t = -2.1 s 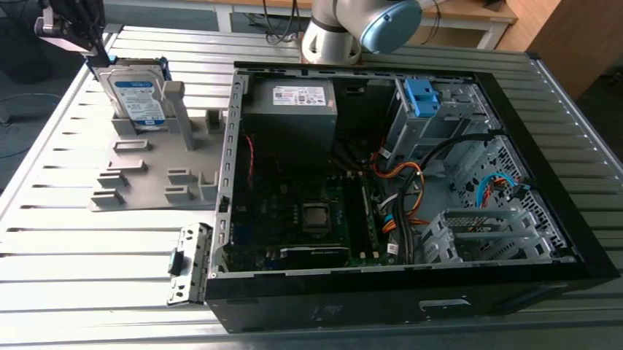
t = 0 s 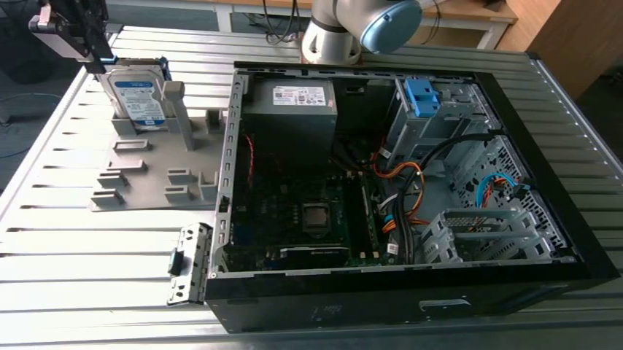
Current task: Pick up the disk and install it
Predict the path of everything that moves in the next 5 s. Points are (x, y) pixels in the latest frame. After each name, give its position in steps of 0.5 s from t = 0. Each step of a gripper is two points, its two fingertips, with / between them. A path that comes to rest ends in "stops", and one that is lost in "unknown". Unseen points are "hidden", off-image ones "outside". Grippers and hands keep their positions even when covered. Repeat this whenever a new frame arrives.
gripper: (109, 62)/(102, 77) (110, 62)/(103, 76) (111, 62)/(104, 76) (112, 63)/(105, 77) (113, 62)/(106, 76) (114, 60)/(108, 74) (118, 55)/(111, 68) stops

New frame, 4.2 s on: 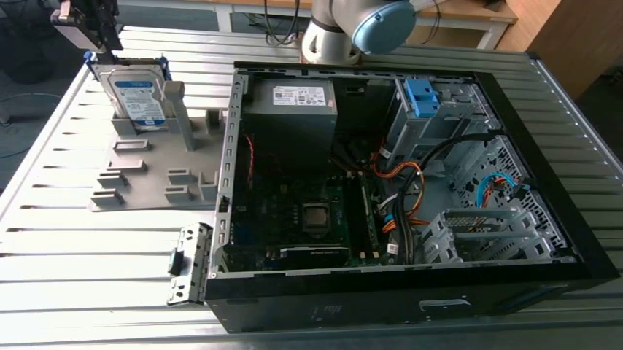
gripper: (119, 55)/(113, 67) (119, 54)/(113, 68) (120, 52)/(111, 70) (120, 55)/(112, 73) (122, 59)/(115, 76) (125, 63)/(118, 80) (127, 67)/(120, 85) (129, 72)/(122, 90) (131, 76)/(124, 94) stops

